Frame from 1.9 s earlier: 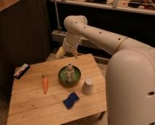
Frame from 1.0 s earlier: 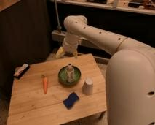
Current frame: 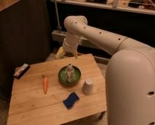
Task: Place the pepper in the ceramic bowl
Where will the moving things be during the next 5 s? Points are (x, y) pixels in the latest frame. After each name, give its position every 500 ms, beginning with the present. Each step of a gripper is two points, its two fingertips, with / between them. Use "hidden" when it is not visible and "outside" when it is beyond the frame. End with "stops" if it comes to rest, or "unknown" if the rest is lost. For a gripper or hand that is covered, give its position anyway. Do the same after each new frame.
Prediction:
robot's right gripper: (58, 59)/(74, 58) (56, 58)/(73, 57) (42, 56)/(59, 54) (33, 63)/(48, 59) (38, 71)/(52, 66) (39, 77)/(53, 71) (37, 83)/(51, 76) (36, 84)/(51, 77) (35, 85)/(50, 78) (35, 83)/(49, 76) (36, 84)/(50, 77)

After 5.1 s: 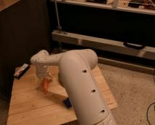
orange pepper: (45, 84) (45, 84) (46, 84) (46, 84) (46, 84) (46, 85) (46, 84) (46, 84) (47, 84) (49, 71) (53, 58)
robot's right gripper: (36, 84)/(50, 77) (39, 83)/(49, 79) (44, 82)/(45, 81) (43, 82)/(47, 81) (39, 85)/(50, 79) (38, 86)/(52, 78) (40, 86)/(51, 79) (44, 84)/(47, 81) (44, 82)/(45, 81) (47, 68)/(47, 68) (52, 55)/(53, 54)

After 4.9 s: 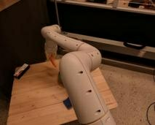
orange pepper: (52, 60) (58, 54) (60, 52) (60, 52) (60, 53) (55, 55) (57, 51) (61, 51) (70, 63) (72, 64) (74, 66)
robot's right gripper: (51, 57)/(51, 56) (57, 51)/(57, 50) (57, 50)/(58, 50) (57, 50)/(58, 50) (55, 51)/(56, 50) (52, 52)/(53, 51) (55, 46)/(56, 46) (60, 49)/(60, 49) (68, 59)/(69, 59) (69, 62)/(71, 61) (66, 64)/(75, 60)

